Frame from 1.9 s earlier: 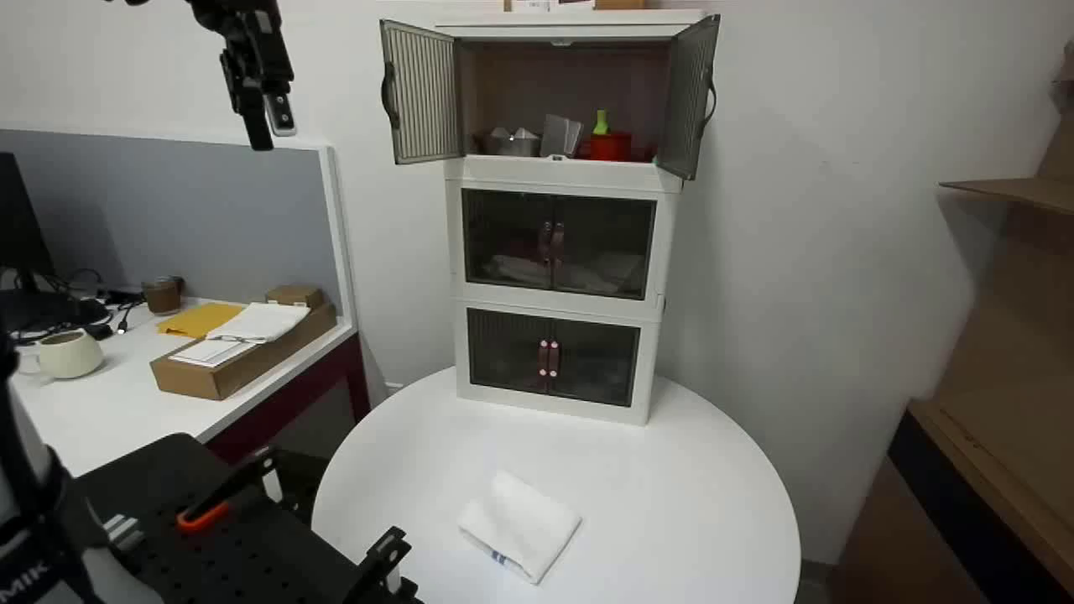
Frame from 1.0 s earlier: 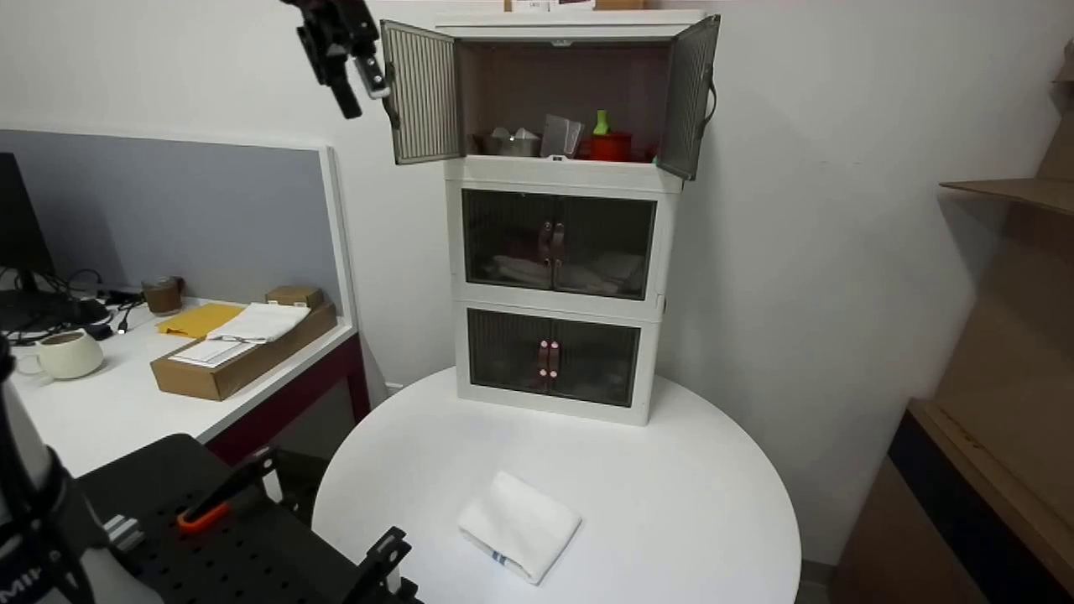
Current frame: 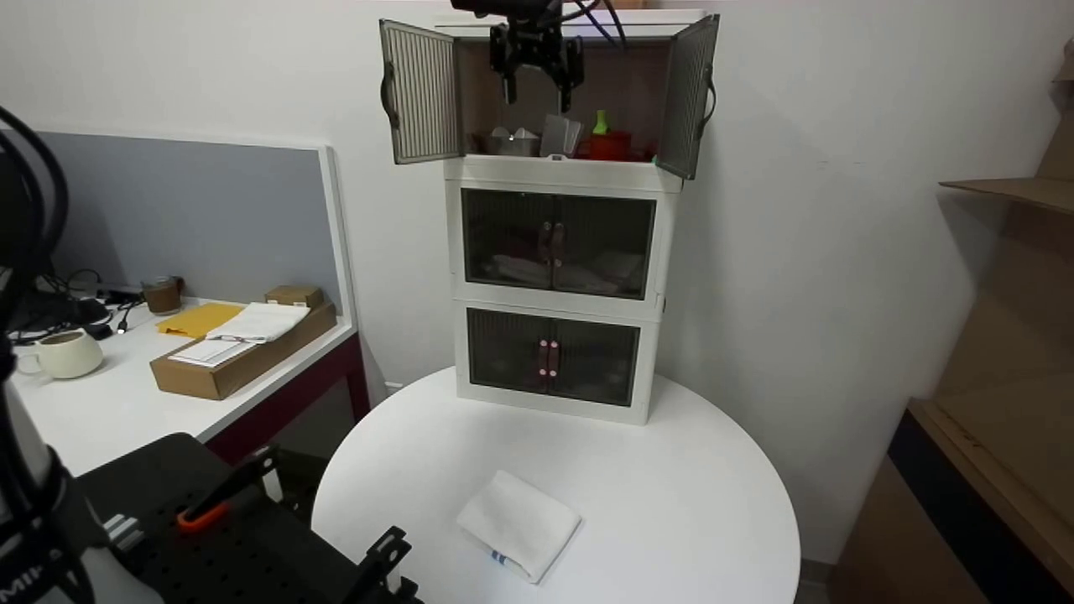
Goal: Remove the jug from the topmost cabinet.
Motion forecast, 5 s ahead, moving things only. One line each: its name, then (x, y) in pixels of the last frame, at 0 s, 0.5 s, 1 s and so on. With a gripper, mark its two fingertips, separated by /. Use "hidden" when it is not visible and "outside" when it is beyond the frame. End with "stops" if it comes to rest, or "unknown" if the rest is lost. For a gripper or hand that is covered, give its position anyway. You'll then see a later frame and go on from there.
clear plastic jug: (561, 138) (561, 138) (561, 138) (561, 138) (561, 138) (561, 138) (561, 138) (562, 123) (564, 108) (565, 96) (557, 128)
gripper: (562, 113)/(515, 103) (564, 120)/(516, 110) (564, 120)/(517, 110) (560, 124)/(515, 113) (583, 137)/(541, 125) (585, 139)/(546, 127) (568, 139)/(553, 135) (565, 136)/(564, 136) (566, 105)/(566, 105) (560, 70)/(560, 70) (553, 105)/(553, 105)

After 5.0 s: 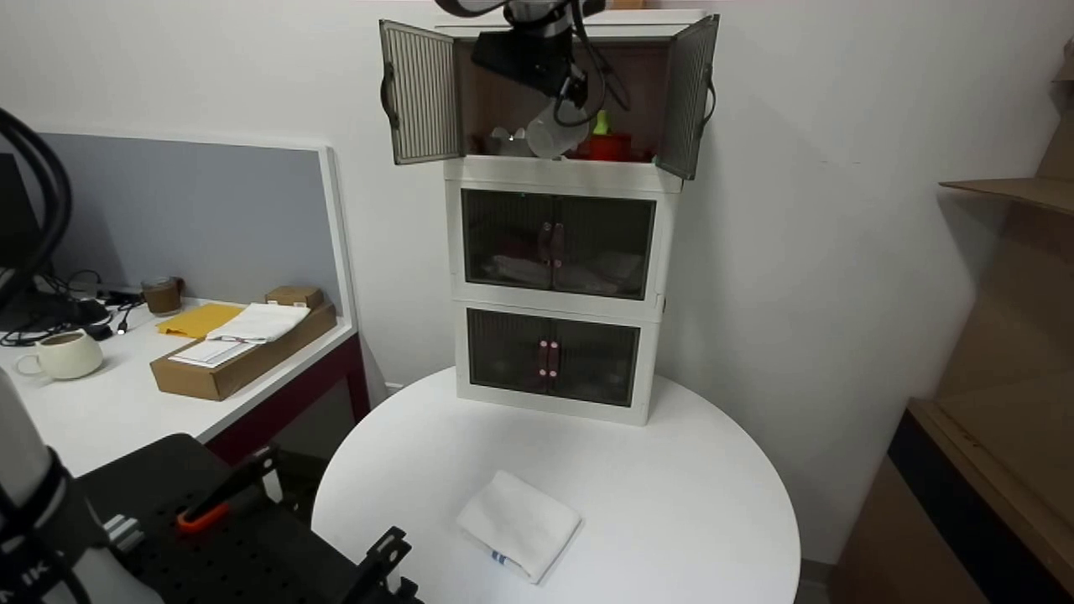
clear plastic jug: (557, 128) (554, 185) (583, 263) (598, 347) (595, 367) (597, 377) (595, 391) (596, 421) (590, 444) (584, 467) (581, 471)
gripper: (553, 105)/(553, 105) (550, 159)/(550, 159) (578, 233)/(578, 233) (600, 324)/(600, 324) (596, 344)/(596, 344) (594, 362)/(594, 362) (591, 377)/(591, 377) (595, 403)/(595, 403) (591, 426)/(591, 426) (581, 452)/(581, 452) (575, 457)/(574, 455)

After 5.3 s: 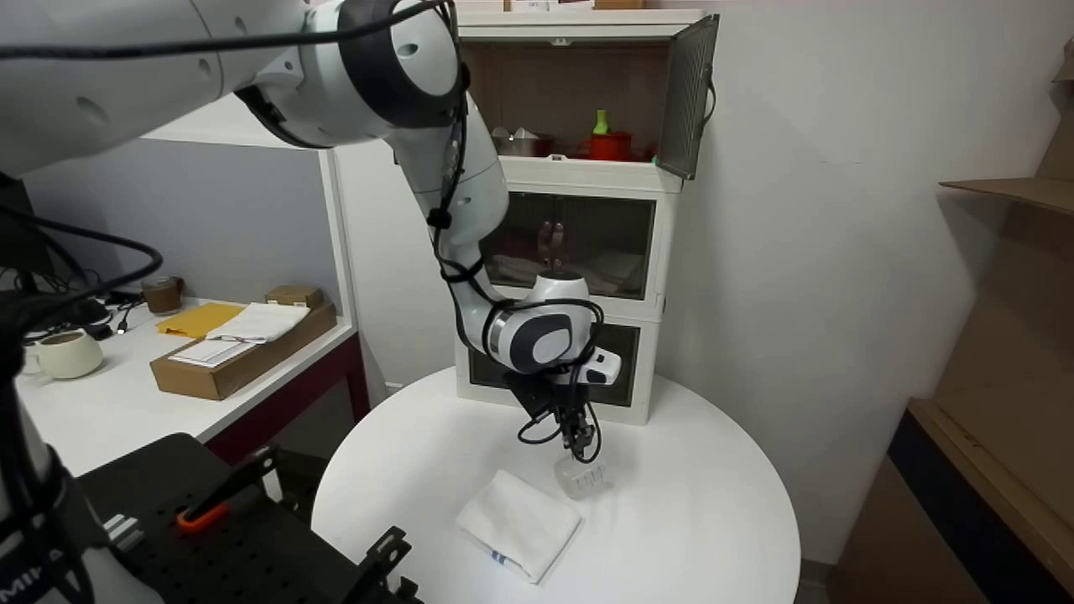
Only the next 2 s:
clear plastic jug: (581, 471) (563, 448) stops
gripper: (578, 455)/(570, 445) (586, 394)/(564, 372) (576, 296)/(541, 279) (560, 231)/(517, 221) (570, 178)/(525, 175)

